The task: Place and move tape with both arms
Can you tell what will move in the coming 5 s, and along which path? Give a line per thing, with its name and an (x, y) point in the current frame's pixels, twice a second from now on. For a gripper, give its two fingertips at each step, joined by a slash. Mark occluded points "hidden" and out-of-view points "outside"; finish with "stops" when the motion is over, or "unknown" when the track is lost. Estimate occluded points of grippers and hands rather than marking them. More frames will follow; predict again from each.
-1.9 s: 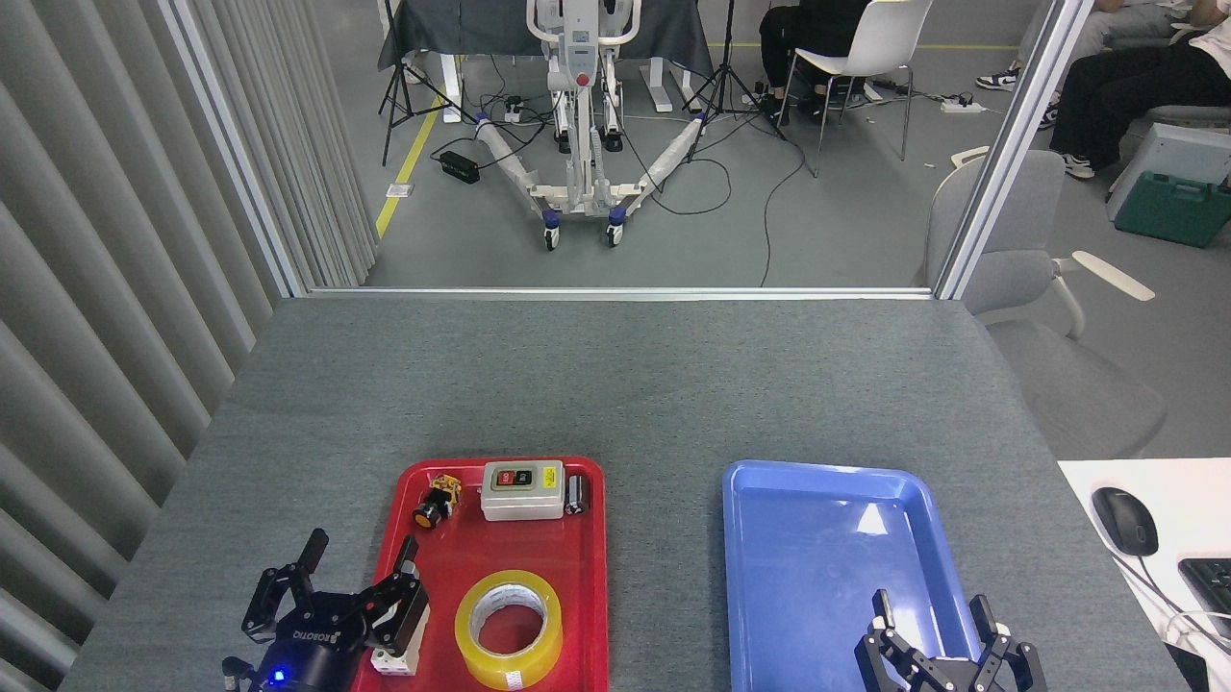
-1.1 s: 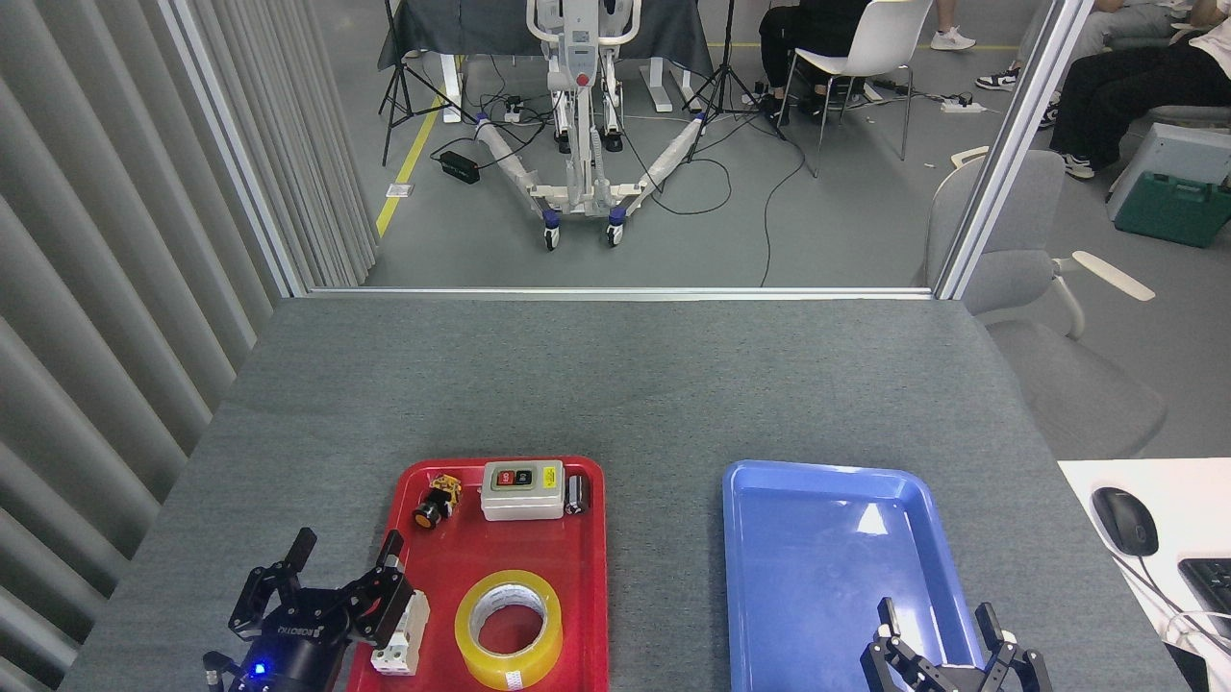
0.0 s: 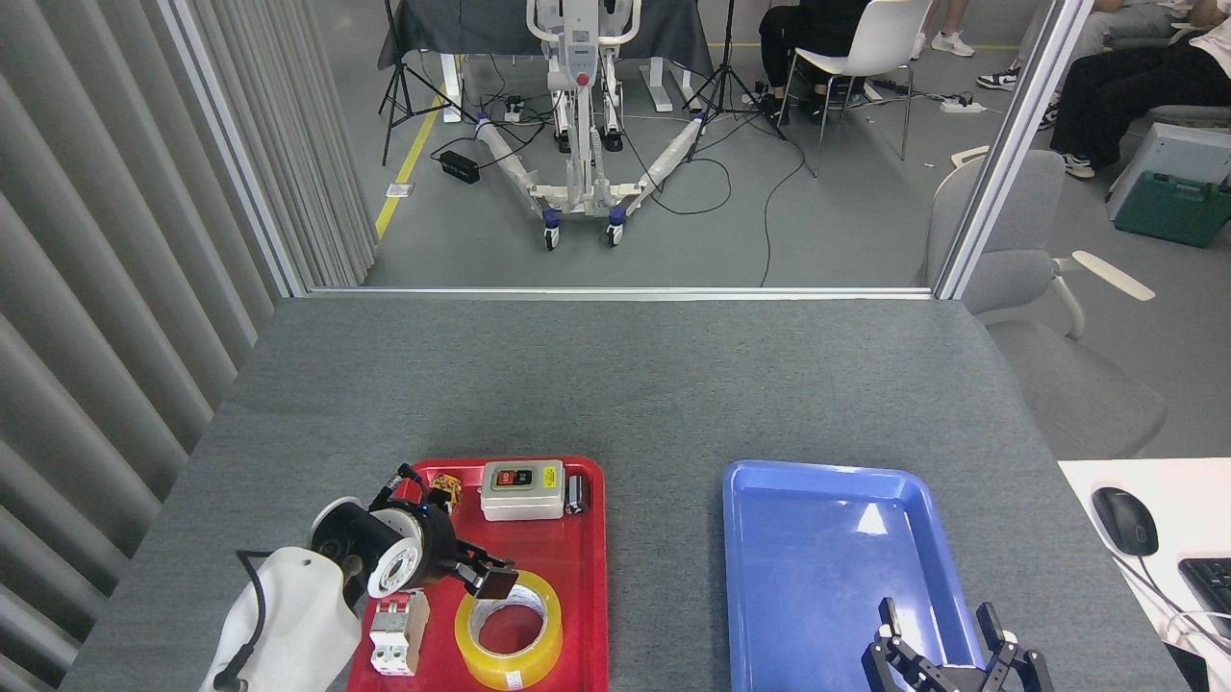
yellow tape roll: (508, 629) (508, 629) (510, 630) (533, 632) (668, 567) (726, 570) (736, 568) (766, 604) (778, 613) (784, 635) (799, 636)
robot's left gripper: (447, 524)/(508, 563) (449, 560)/(499, 601) (490, 600)/(490, 600) (497, 608)/(497, 608) (653, 537)/(653, 537) (706, 548)/(706, 548) (712, 542)/(712, 542) (746, 577)/(746, 577) (759, 586)/(759, 586) (741, 589)/(766, 619) (648, 500)/(666, 511)
robot's right gripper: (984, 605)/(891, 600) (984, 603)/(889, 598) (984, 603)/(890, 598) (984, 603)/(889, 599) (984, 602)/(890, 598) (953, 585)/(864, 604) (873, 602)/(807, 671) (829, 612)/(763, 686) (760, 631)/(716, 689) (729, 654)/(719, 668) (734, 663)/(734, 663)

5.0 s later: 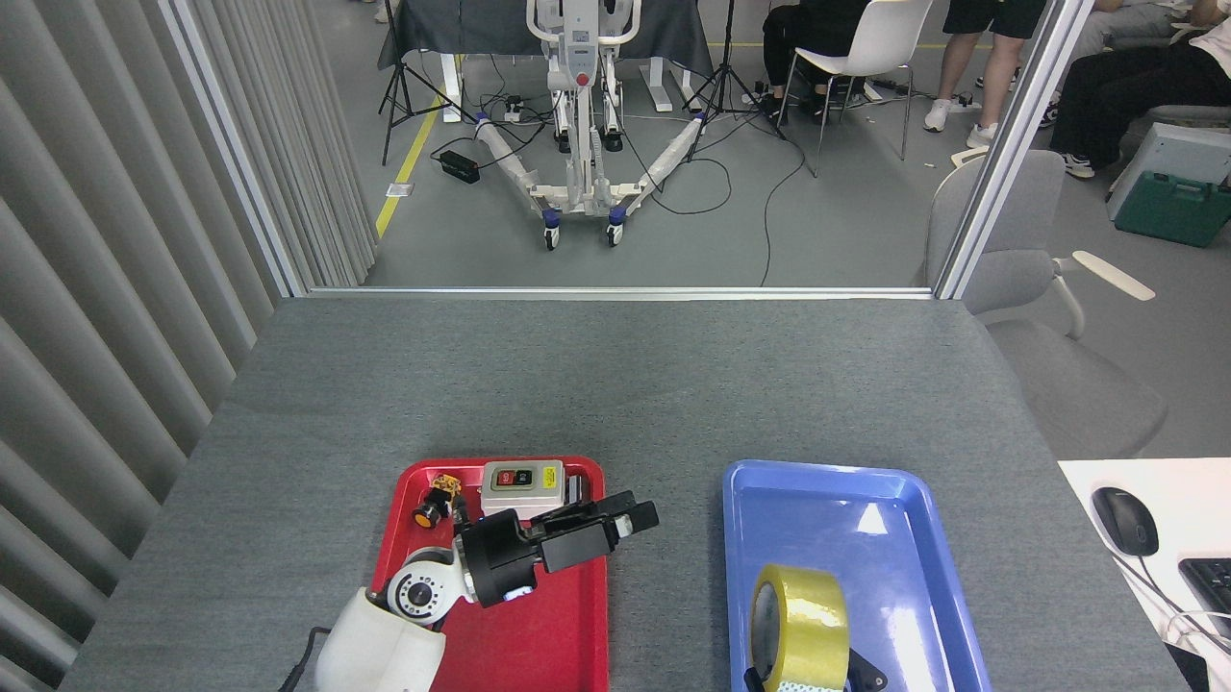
yellow tape roll: (800, 636) (944, 568) (1009, 565) (973, 549) (927, 555) (894, 572) (875, 590) (868, 610) stops
robot's left gripper: (639, 499)/(657, 509) (438, 497)/(498, 514) (350, 539)/(427, 530) (336, 538)/(410, 524) (332, 534)/(406, 519) (337, 532)/(412, 521) (347, 527)/(426, 527) (352, 529)/(430, 529) (359, 524)/(437, 529) stops
robot's right gripper: (738, 660)/(738, 660) (887, 566)/(887, 566) (961, 574)/(961, 574) (929, 562)/(929, 562) (902, 586)/(902, 586) (899, 588)/(874, 623) (905, 574)/(860, 637) (891, 569)/(845, 632) (858, 534)/(797, 572) (916, 504)/(836, 499) (919, 545)/(833, 539)

